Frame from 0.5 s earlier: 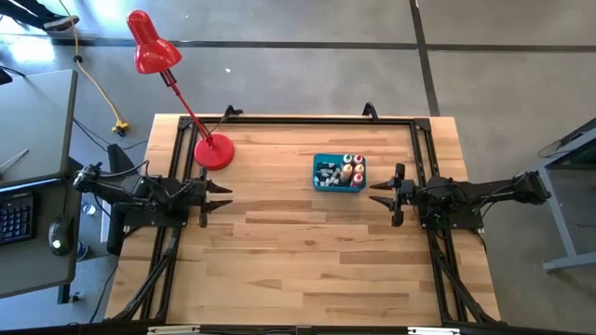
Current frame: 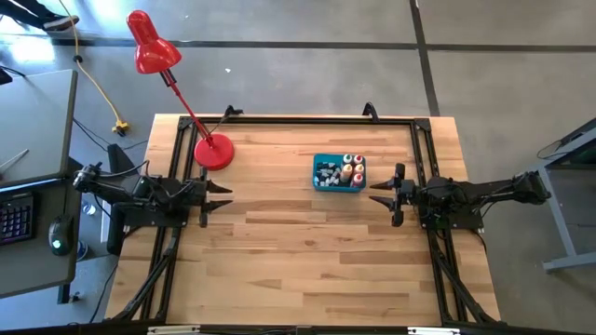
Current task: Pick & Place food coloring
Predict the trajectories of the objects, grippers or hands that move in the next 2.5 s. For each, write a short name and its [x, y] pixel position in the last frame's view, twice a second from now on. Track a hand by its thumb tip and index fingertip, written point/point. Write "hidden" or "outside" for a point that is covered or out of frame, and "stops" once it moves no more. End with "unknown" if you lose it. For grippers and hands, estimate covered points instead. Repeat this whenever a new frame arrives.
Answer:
gloved hand: outside outside outside [18, 259]/[30, 240] [32, 236]/[47, 221] [36, 237]/[49, 221]

